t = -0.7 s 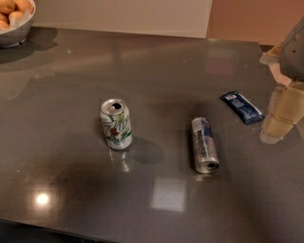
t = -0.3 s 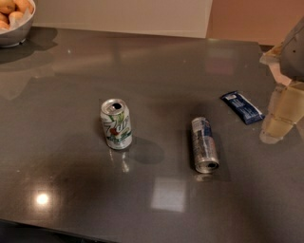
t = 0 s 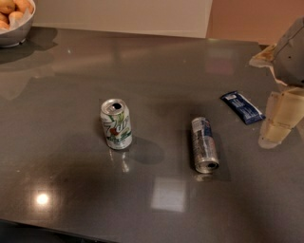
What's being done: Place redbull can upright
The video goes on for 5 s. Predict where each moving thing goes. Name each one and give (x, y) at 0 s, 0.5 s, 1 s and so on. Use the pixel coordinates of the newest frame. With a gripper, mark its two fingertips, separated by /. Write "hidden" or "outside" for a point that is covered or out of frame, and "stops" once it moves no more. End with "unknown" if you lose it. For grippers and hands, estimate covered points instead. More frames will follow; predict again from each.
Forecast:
blue and silver Red Bull can: (204, 145) (204, 145) (204, 145) (204, 145) (204, 145) (204, 145) (204, 145) (204, 145) (204, 144) (206, 138) (205, 132)
robot gripper: (250, 63)/(264, 145) (221, 71)/(255, 155) (202, 84)/(252, 158) (187, 99)/(253, 159) (173, 115)/(253, 159) (169, 131)/(251, 160) (170, 144)/(244, 162) (177, 153)/(233, 164) (188, 157)/(218, 162) (187, 146)/(217, 158) (184, 134)/(212, 154)

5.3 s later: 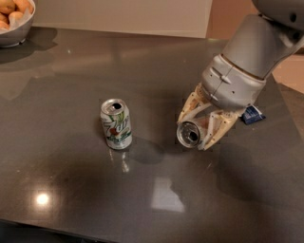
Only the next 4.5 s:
blue and silver Red Bull can: (201, 128) (193, 126) (188, 126) (185, 128) (186, 129) (188, 129) (190, 130) (183, 127) (160, 118) (155, 118)
robot gripper: (179, 123)/(202, 149) (174, 112)/(190, 141) (172, 105)/(181, 137) (176, 104)/(179, 135) (182, 105)/(180, 133) (187, 106)/(183, 132) (190, 107)/(185, 132) (189, 103)/(193, 139) (184, 93)/(209, 160) (184, 93)/(209, 160)

